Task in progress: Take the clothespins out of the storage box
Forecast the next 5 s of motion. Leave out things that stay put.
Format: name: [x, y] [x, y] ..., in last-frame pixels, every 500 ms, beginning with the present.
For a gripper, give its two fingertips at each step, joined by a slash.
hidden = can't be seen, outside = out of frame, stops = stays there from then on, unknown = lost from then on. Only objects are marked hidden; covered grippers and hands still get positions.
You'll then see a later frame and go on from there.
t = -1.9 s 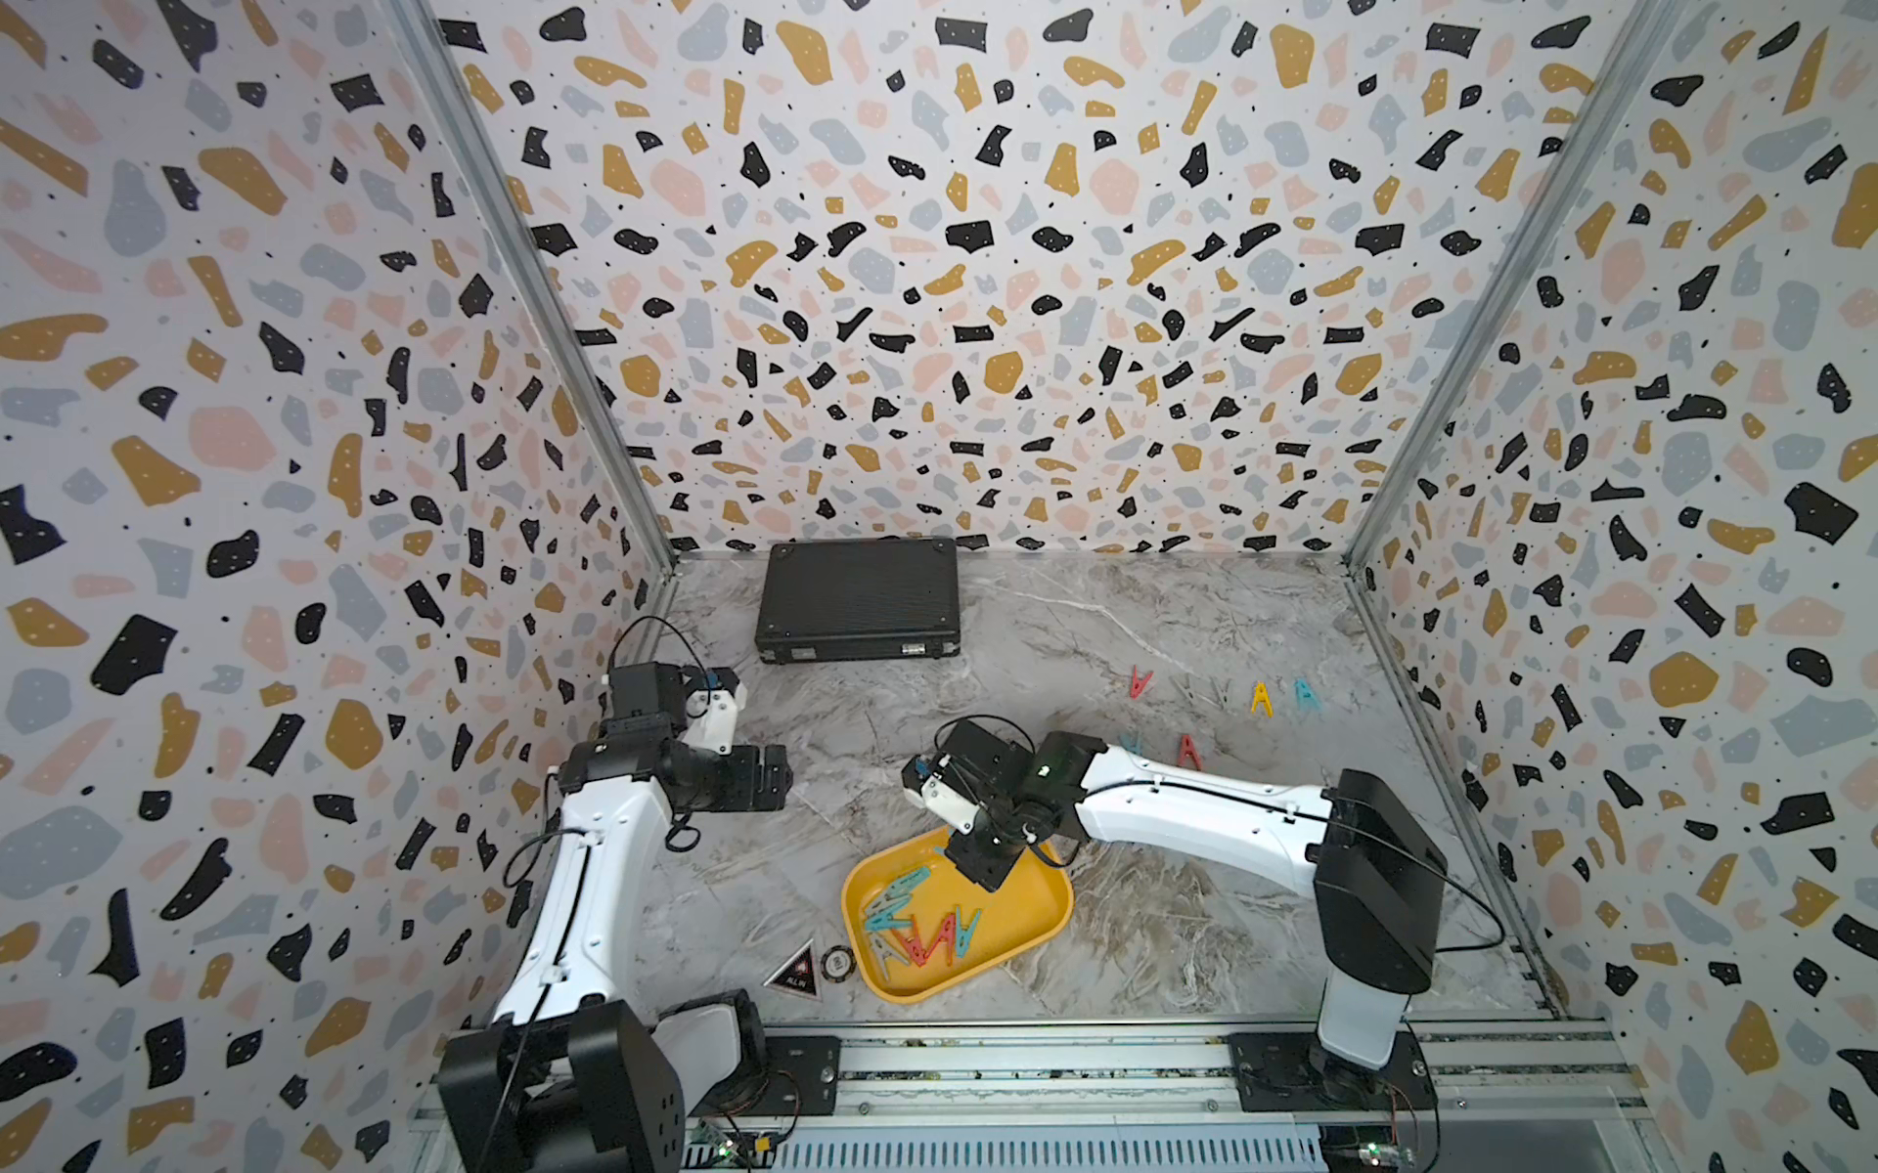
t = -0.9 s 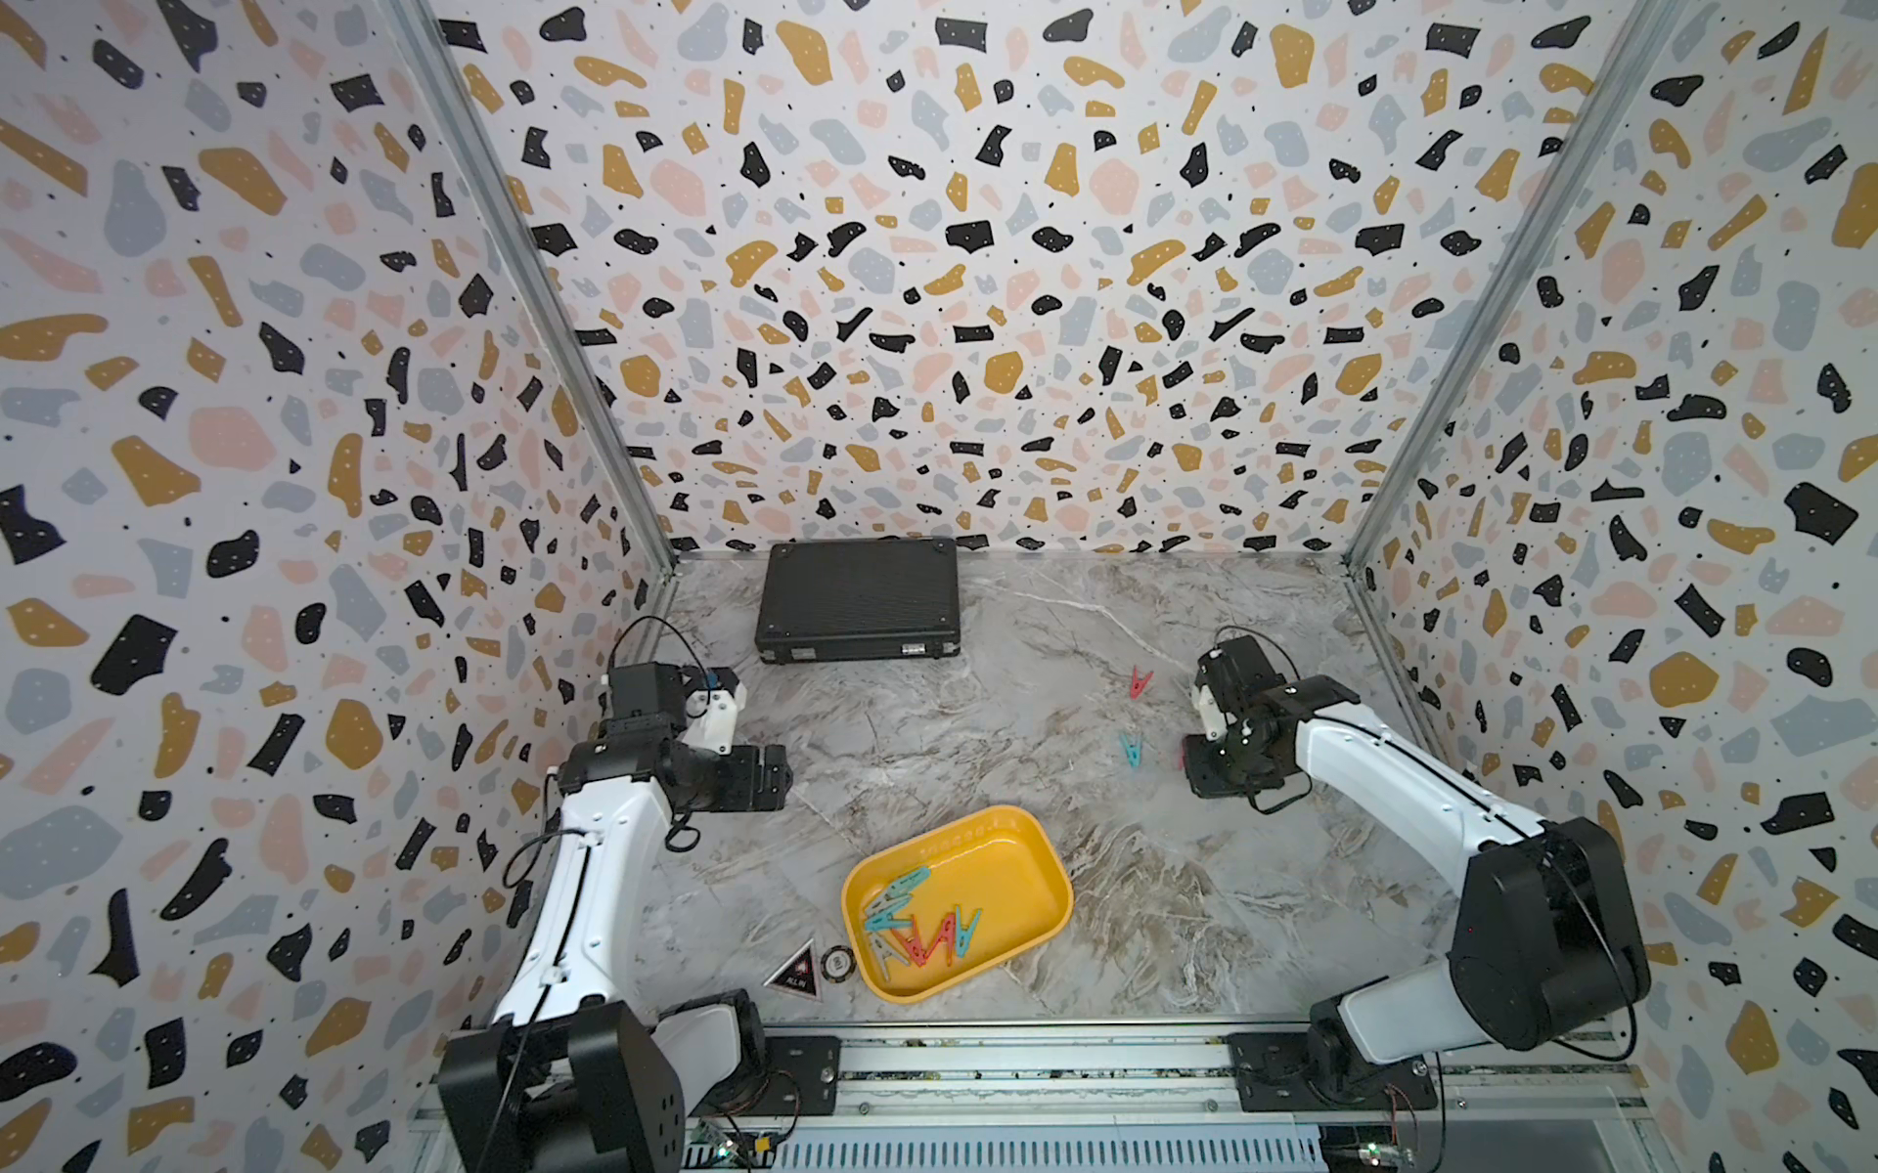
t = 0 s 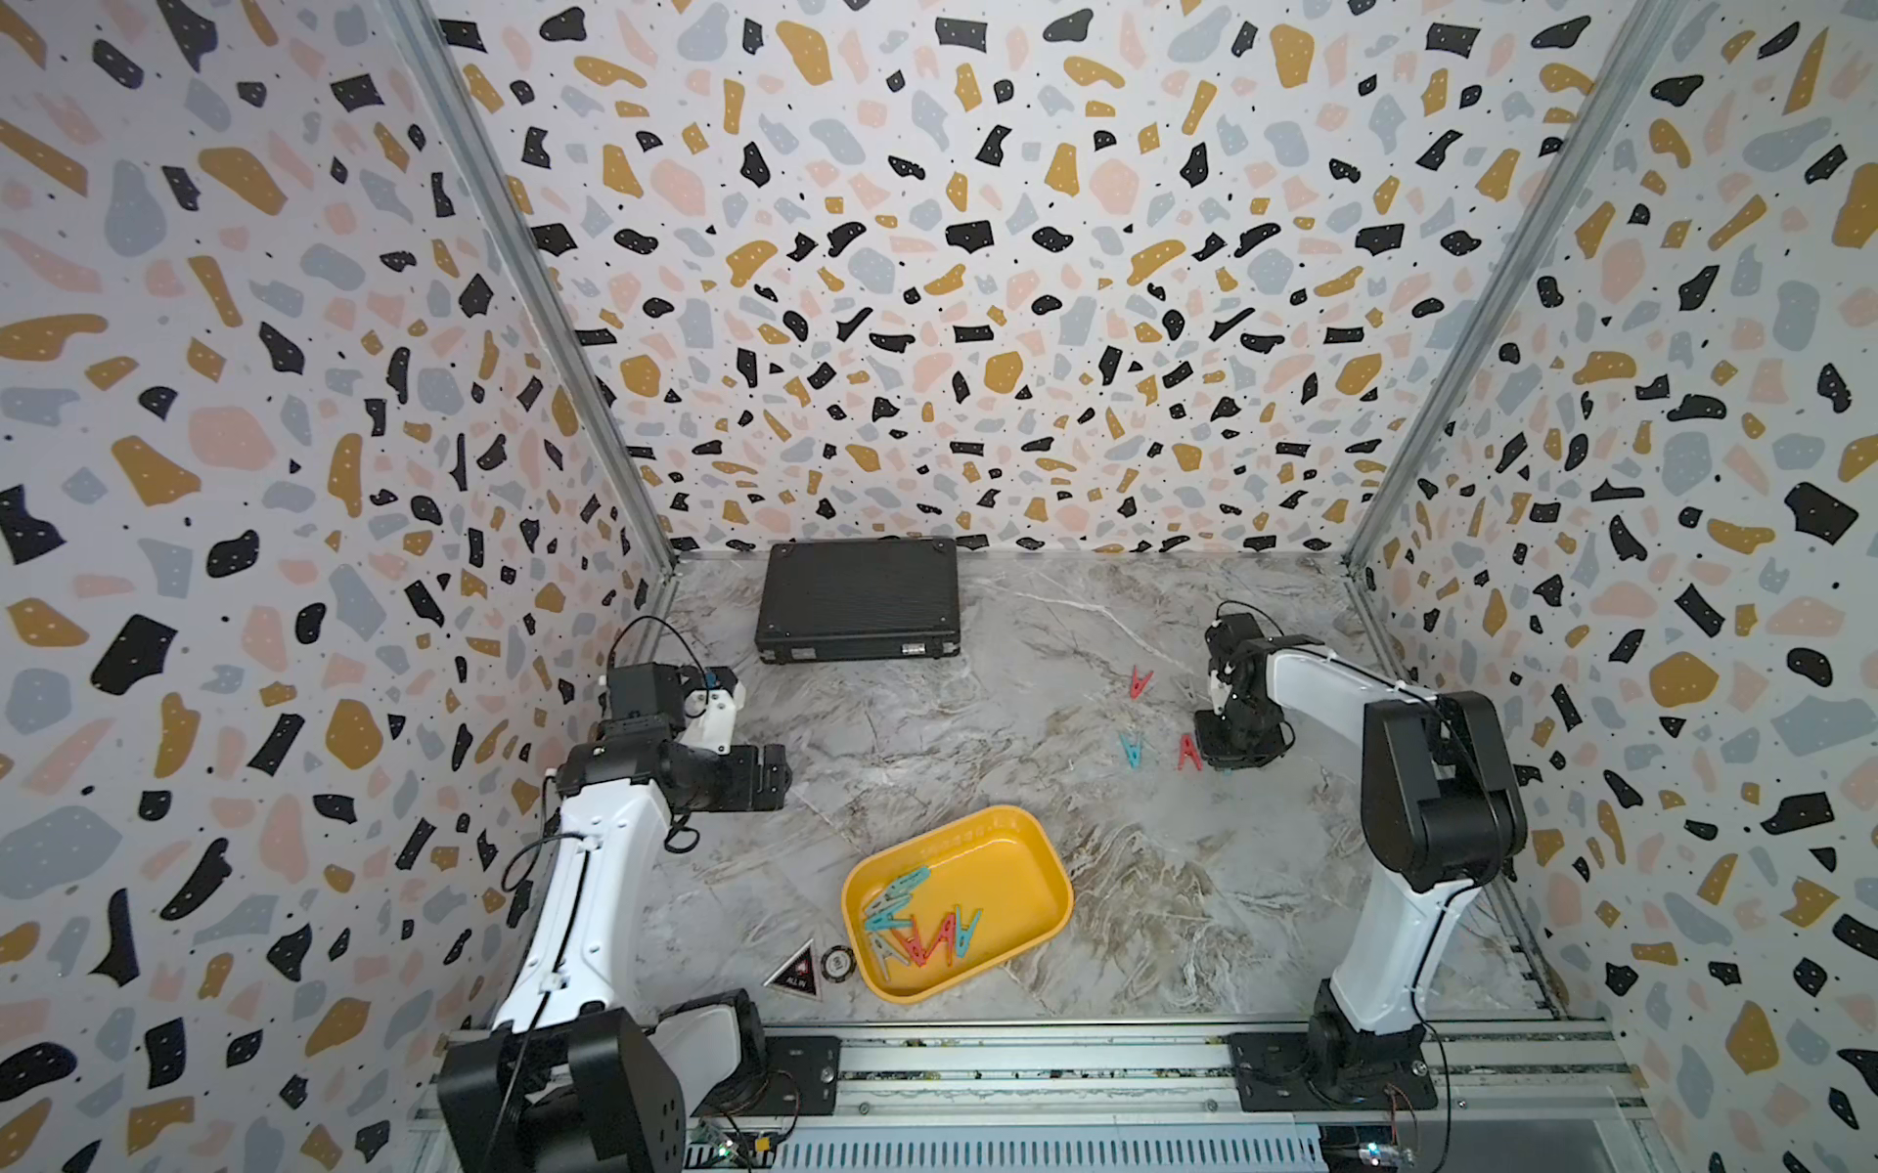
red clothespin: [942, 933] [942, 933] [942, 933] [942, 933] [942, 933] [939, 935] hidden hidden hidden [980, 909] [978, 902]
teal clothespin: [962, 933] [962, 933] [962, 933] [962, 933] [962, 933] [962, 935] [976, 937] [990, 938] [1001, 933] [1005, 905] [1006, 893]
robot's right gripper: [1221, 766]/[1232, 766] [1215, 762]/[1242, 761] [1164, 727]/[1193, 722] [988, 884]/[1013, 853] [945, 924]/[975, 890] [937, 922]/[965, 894] [944, 915]/[970, 890] [941, 927]/[979, 889] [957, 954]/[997, 912] [965, 910]/[981, 894] [962, 885]/[972, 876]

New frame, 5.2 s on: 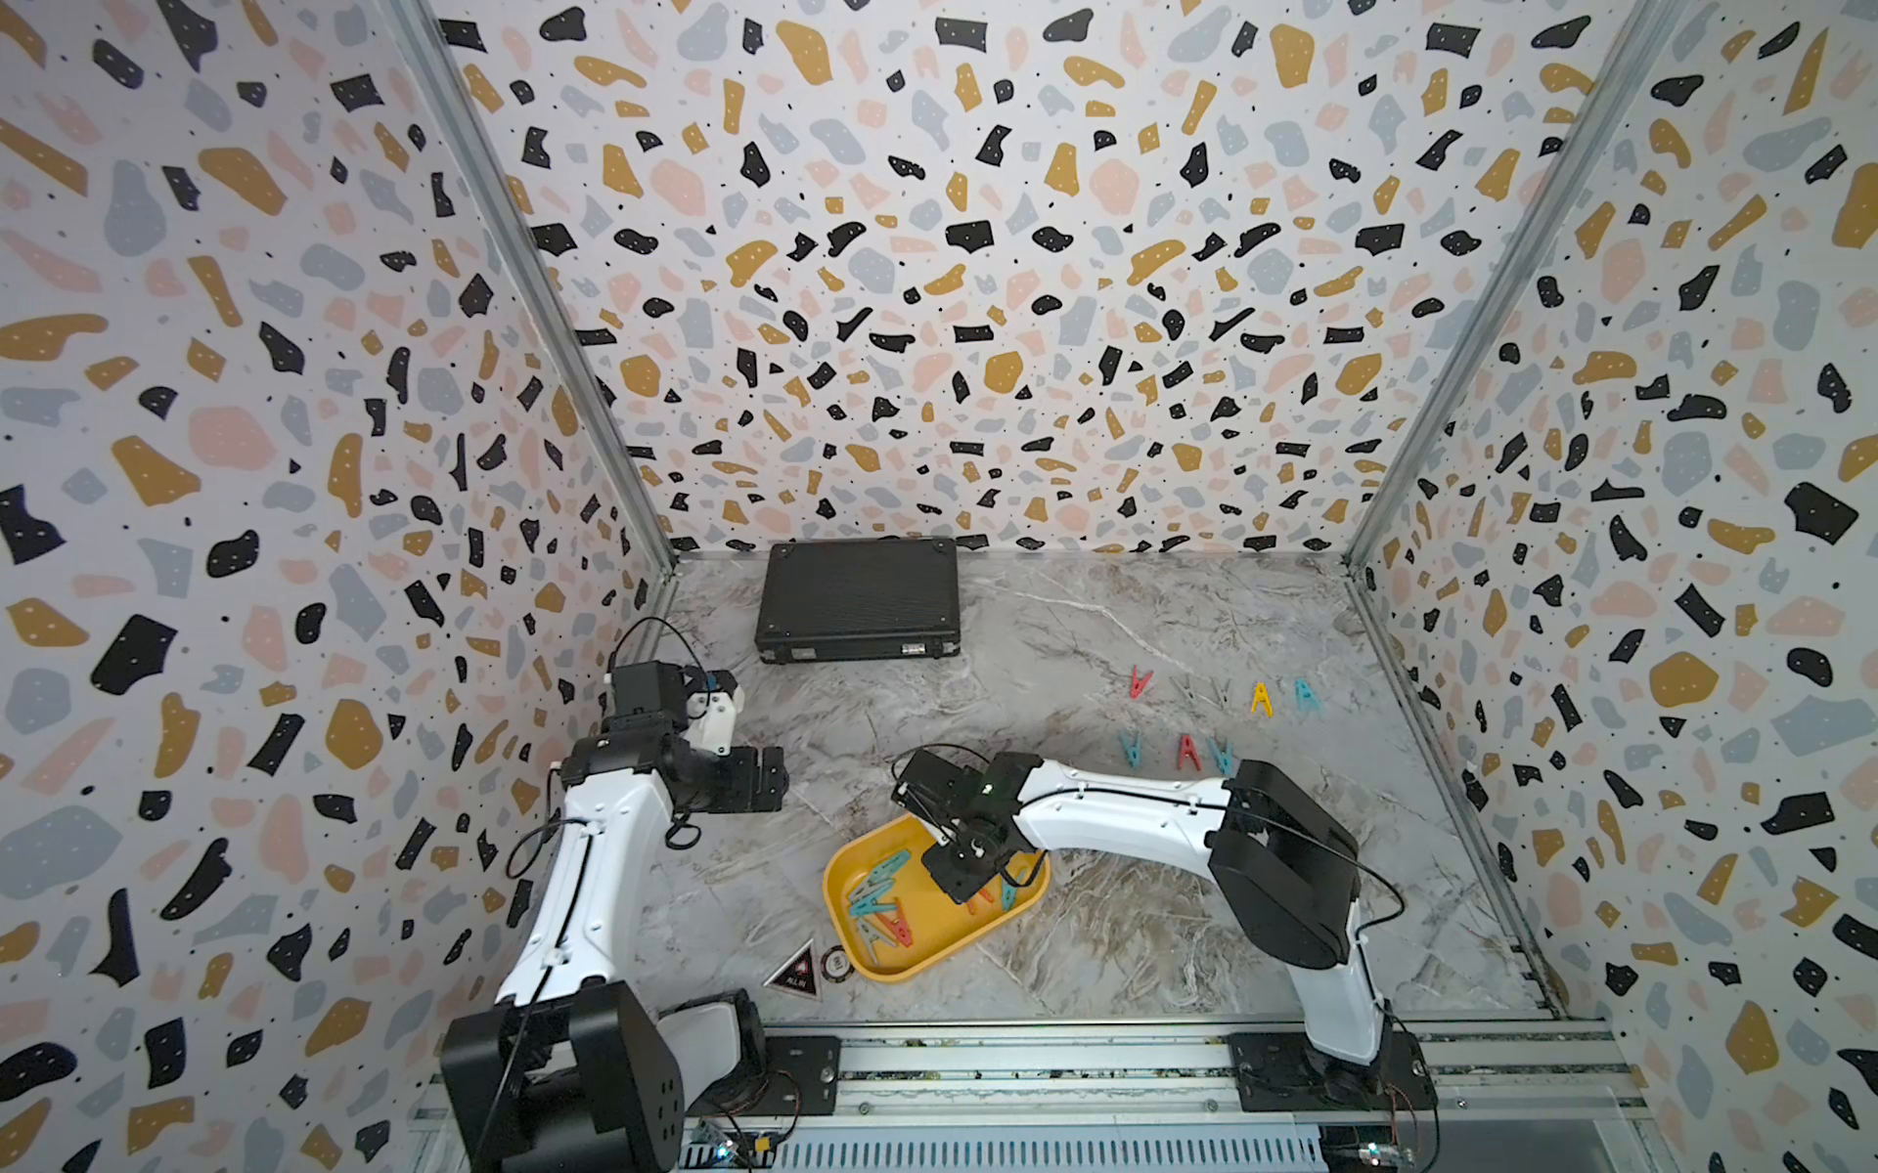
red clothespin: [977, 897] hidden hidden [1186, 776] [1259, 767] stops
robot's right gripper: [956, 874]/[965, 866] [952, 853]/[961, 845] [995, 773]/[1005, 767] [1183, 757]/[1194, 756] [1258, 752]/[1269, 752] [1264, 750]/[1275, 750] [1252, 745]/[1280, 744] [1229, 683]/[1260, 685] [994, 834]/[1020, 812] [875, 924]/[908, 886] [891, 920]/[920, 886]

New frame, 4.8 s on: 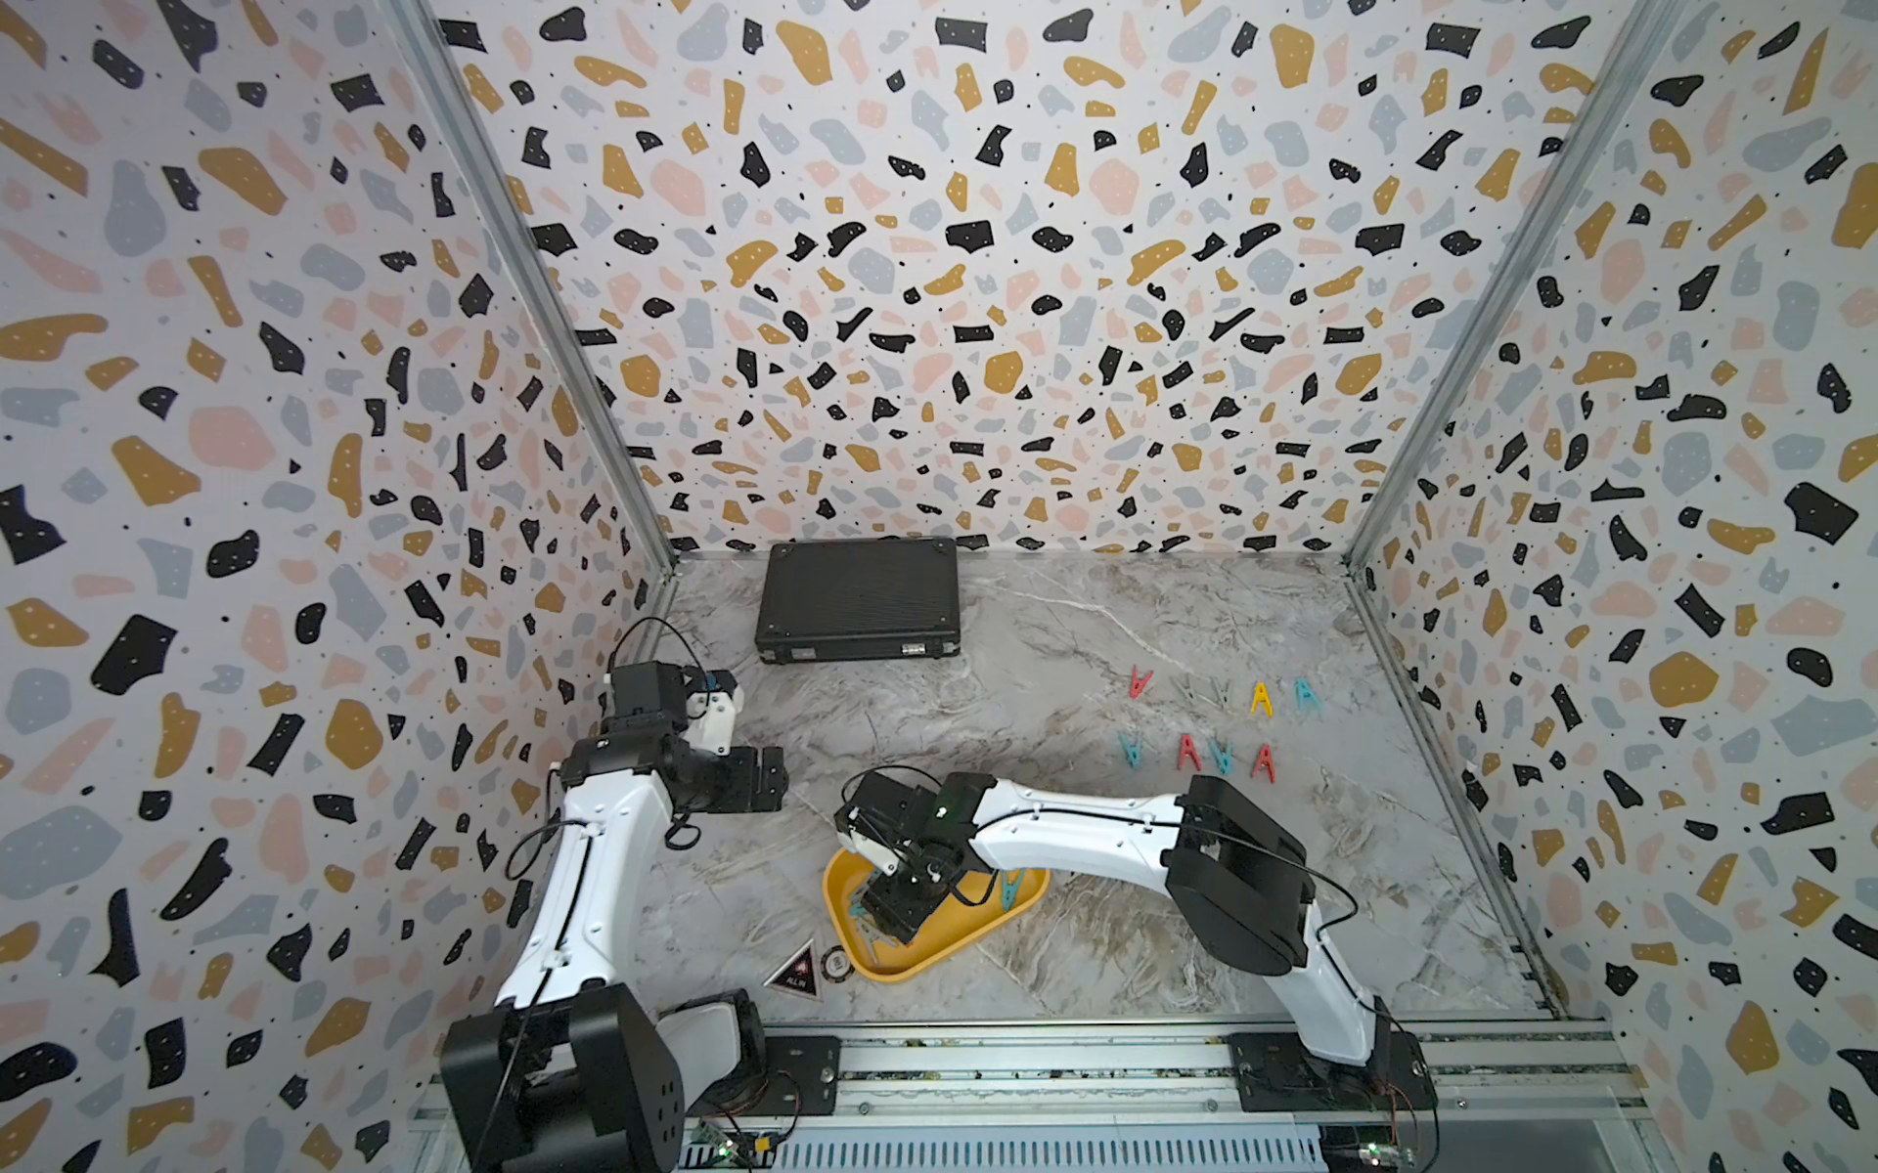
robot's right gripper: [882, 929]/[916, 889] [918, 894]/[938, 873] [941, 869]/[954, 857] [948, 841]/[960, 830] [1044, 781]/[1058, 774] [1233, 780]/[1248, 780] [1302, 764]/[1318, 766] [1300, 758]/[1317, 759] [1297, 759]/[1325, 760] [1272, 701]/[1310, 707] [1043, 797]/[1066, 781]

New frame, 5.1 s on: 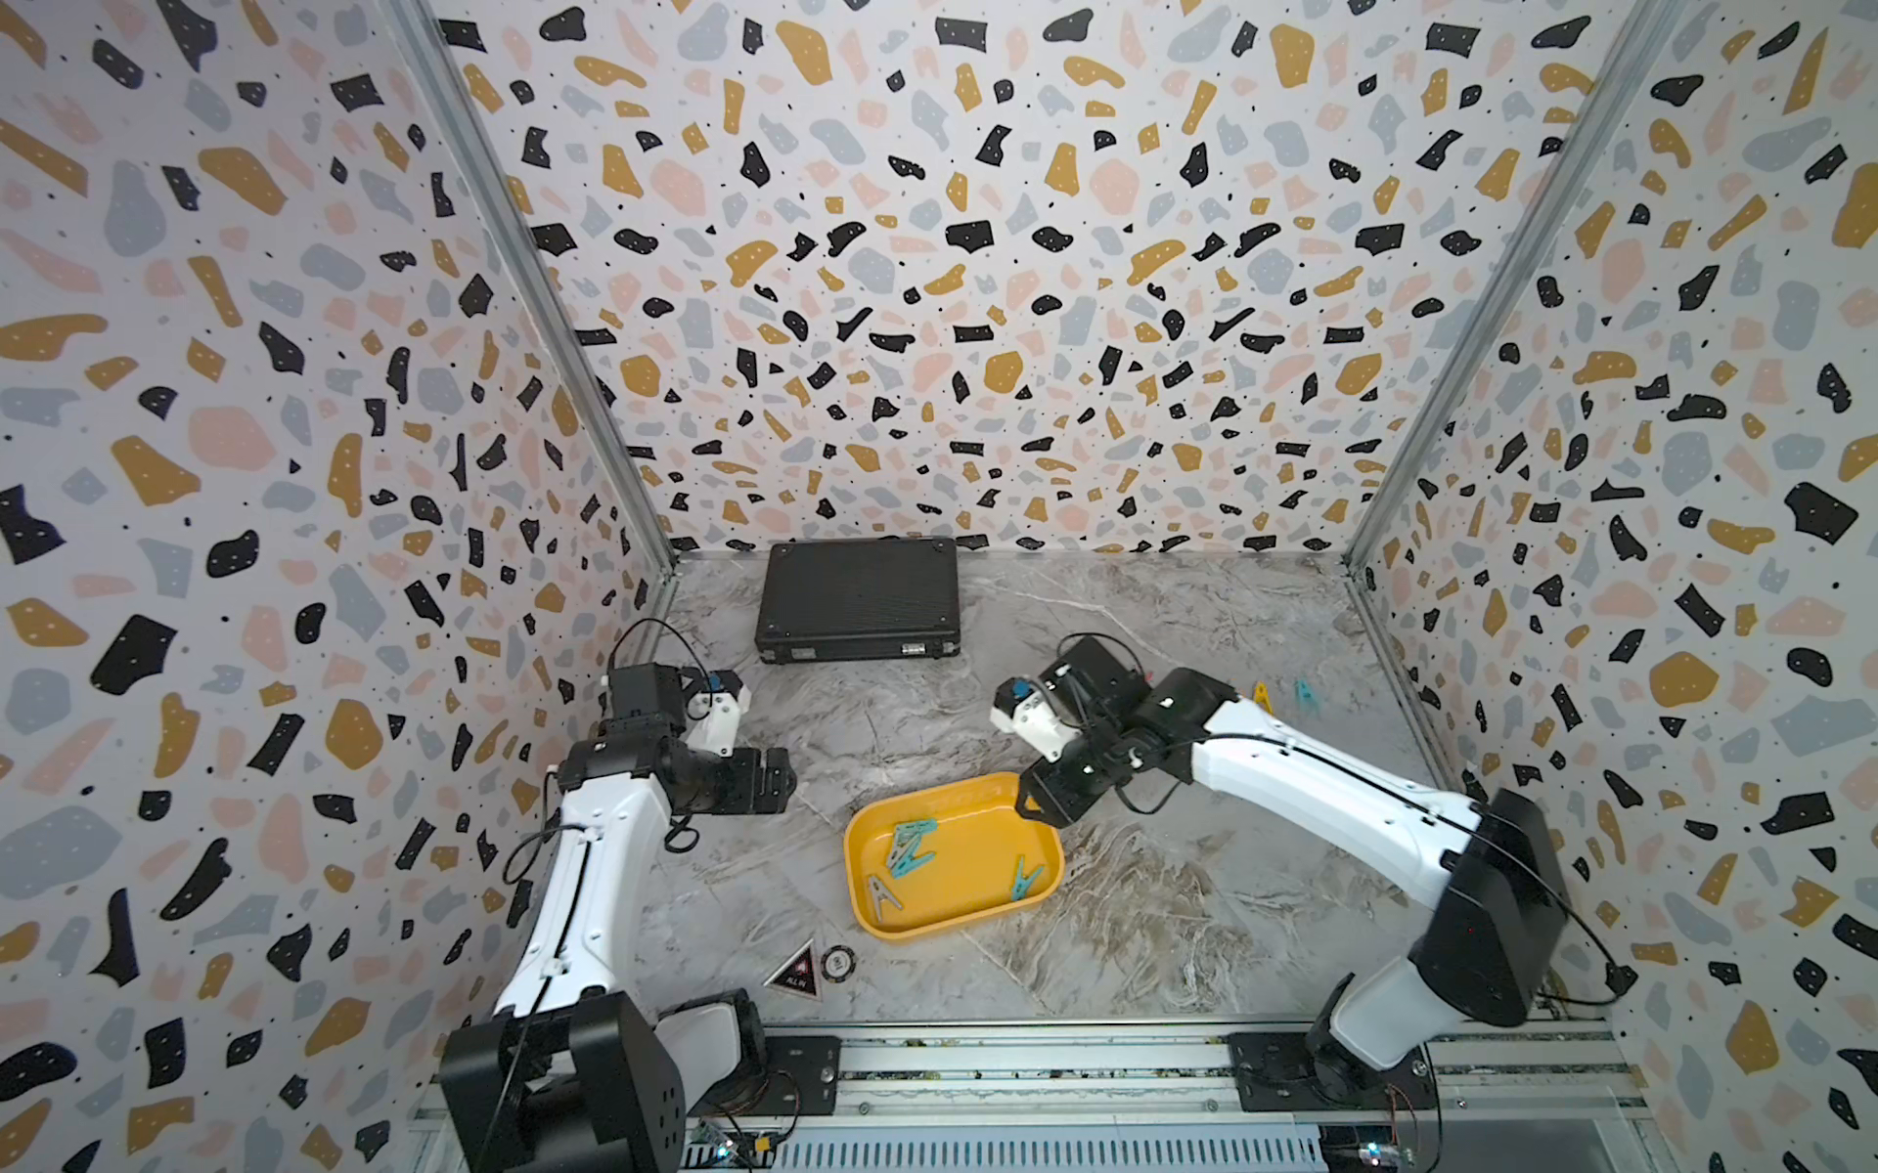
robot's right gripper: [1020, 811]/[1040, 792] [938, 856]/[949, 833] [921, 867]/[929, 845] [915, 876]/[922, 853] [917, 877]/[925, 851] [924, 880]/[931, 857] [939, 877]/[940, 874] [945, 847]/[946, 845] [1072, 741]/[1075, 740] [1130, 819]/[1132, 819] [1124, 815]/[1126, 816]

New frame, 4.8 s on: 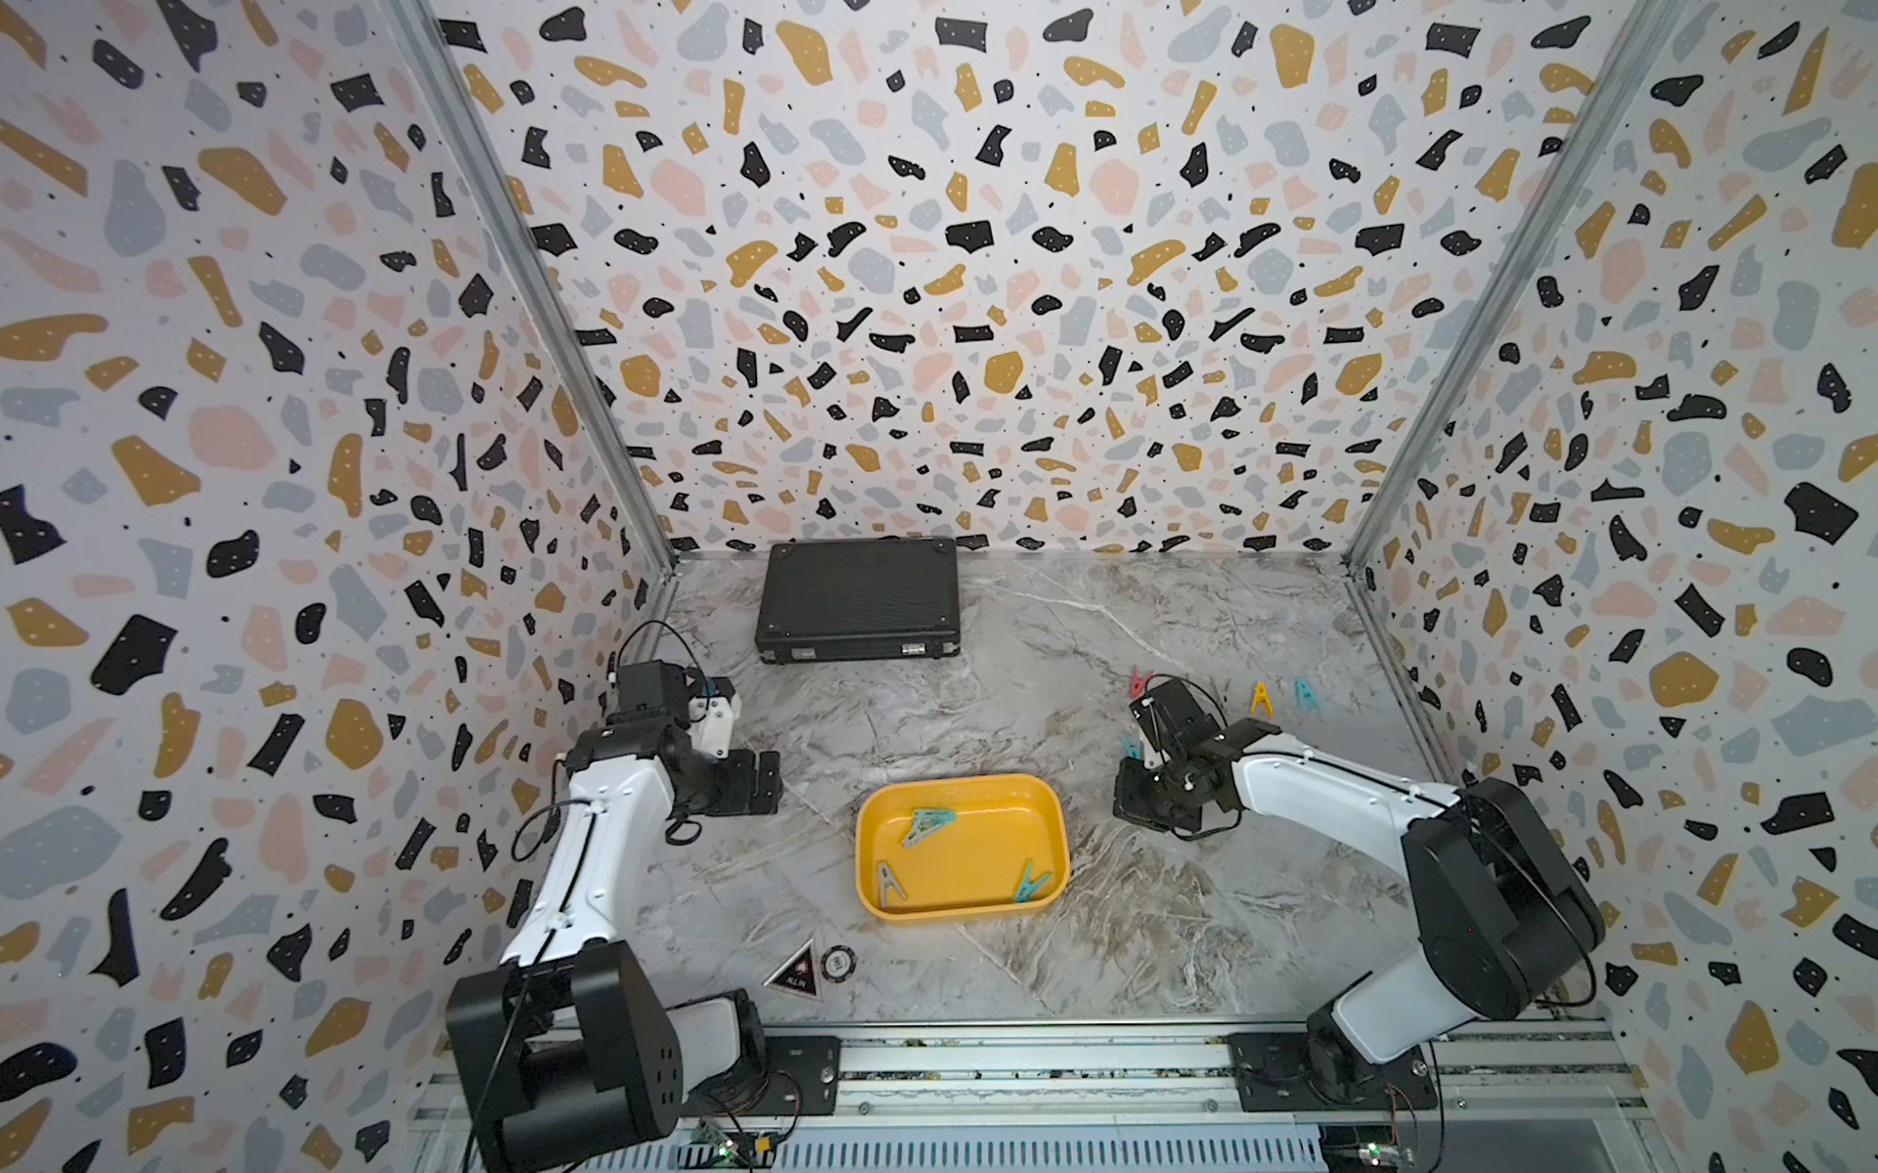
robot's right gripper: [1123, 813]/[1126, 814] [1125, 818]/[1127, 819] [1116, 816]/[1142, 826] [1098, 743]/[1125, 746] [954, 827]/[973, 807] [921, 845]/[942, 817] [913, 832]/[935, 802] [910, 838]/[931, 808] [939, 860]/[961, 831] [912, 835]/[936, 806] [906, 842]/[927, 817]

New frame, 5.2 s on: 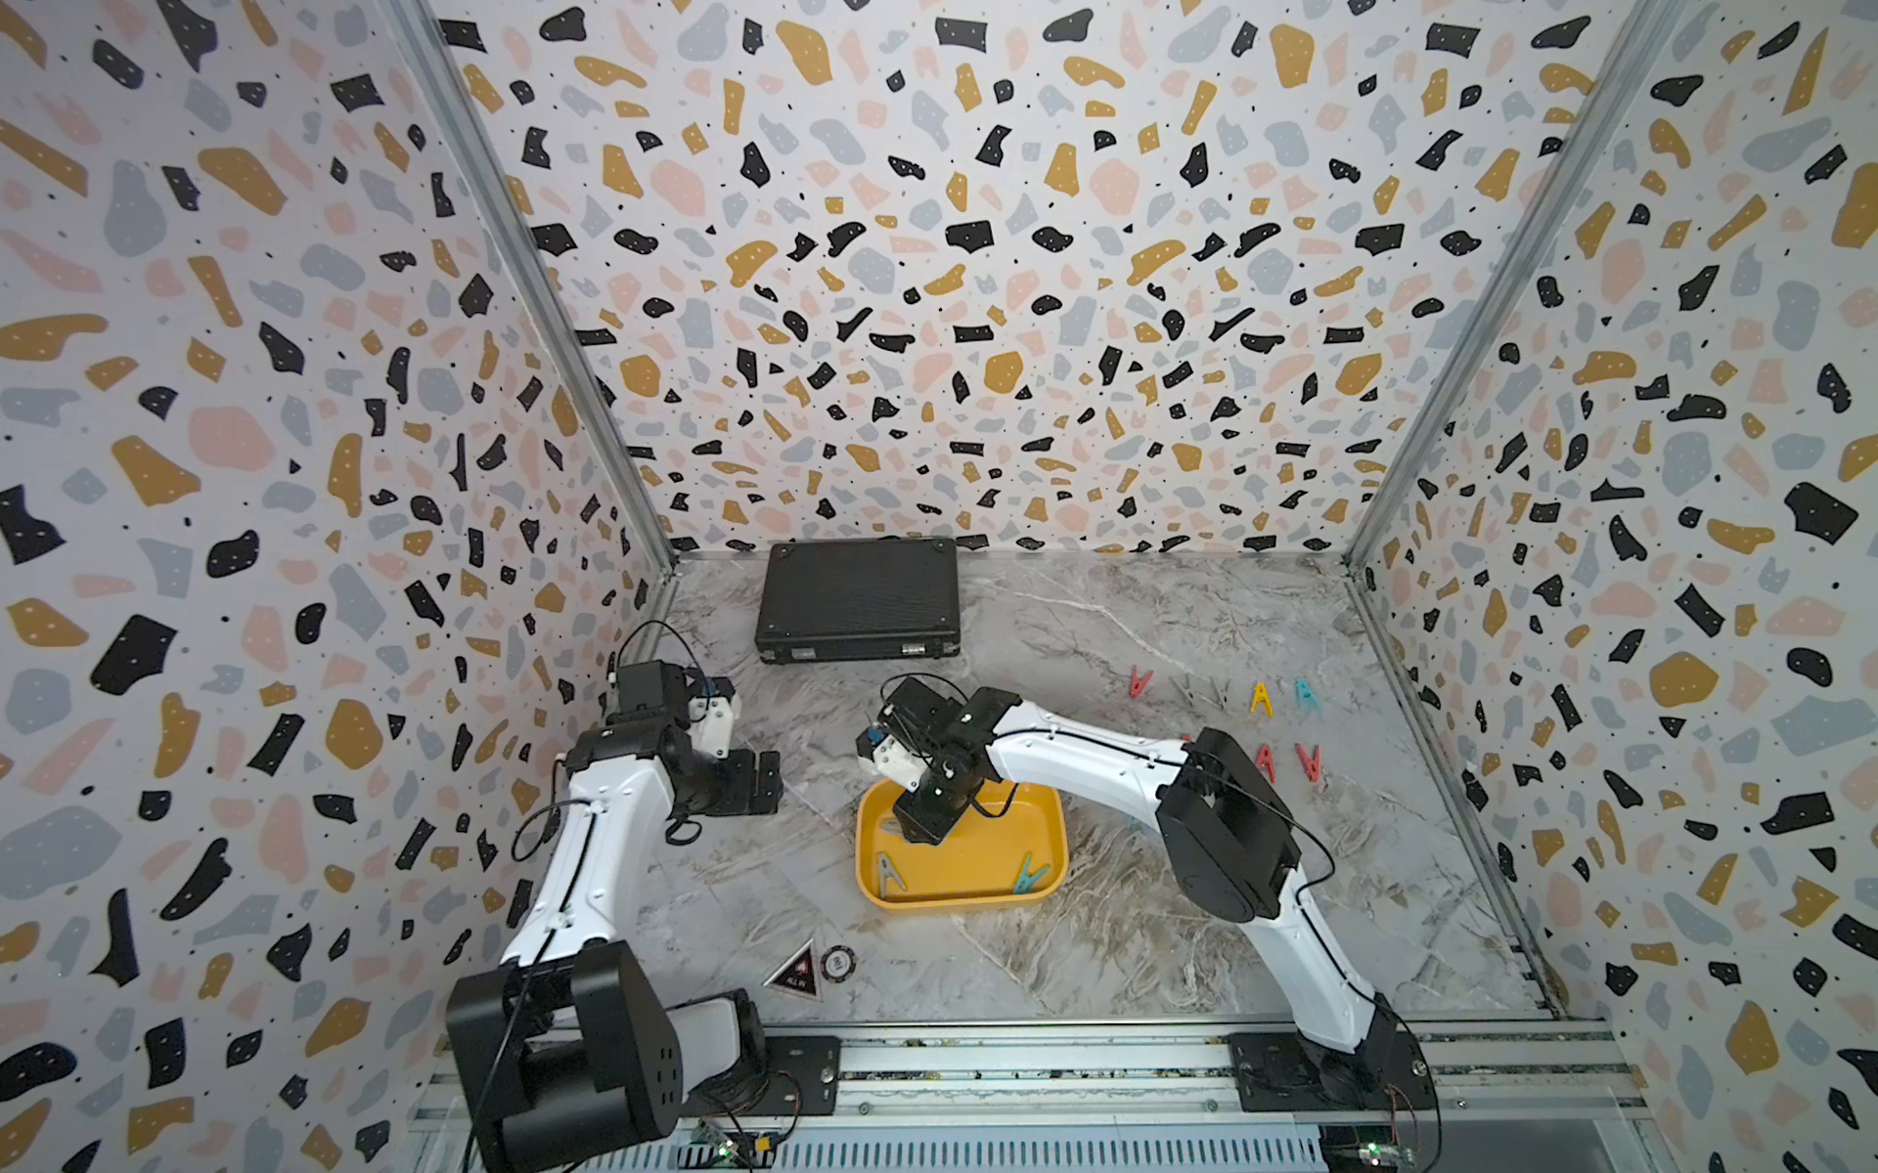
robot's right gripper: [907, 840]/[923, 821] [917, 842]/[931, 824] [907, 832]/[928, 804] [910, 845]/[930, 814] [919, 843]/[933, 822] [933, 850]/[950, 825] [940, 854]/[956, 831] [947, 853]/[955, 842] [955, 800]/[962, 792] [1151, 780]/[1161, 776] [1209, 819]/[1219, 815]

